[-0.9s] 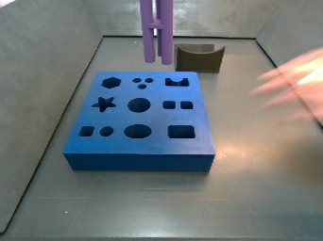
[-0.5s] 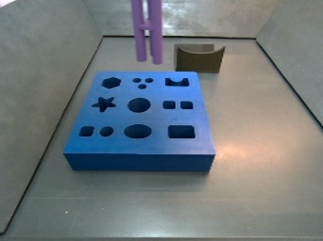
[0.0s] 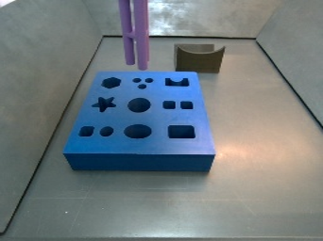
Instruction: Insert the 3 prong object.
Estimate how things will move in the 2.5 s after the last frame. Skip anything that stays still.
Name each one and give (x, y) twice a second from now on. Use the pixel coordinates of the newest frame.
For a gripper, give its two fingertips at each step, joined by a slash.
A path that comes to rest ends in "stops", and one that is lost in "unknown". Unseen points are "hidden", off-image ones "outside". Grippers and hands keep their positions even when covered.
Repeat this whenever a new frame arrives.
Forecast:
purple three-prong peg: (134, 13) (137, 24) (139, 35) (141, 47) (142, 59) (142, 70)
robot gripper: outside outside outside (123, 24)/(149, 34) (124, 37)/(149, 47) (126, 48)/(149, 59)

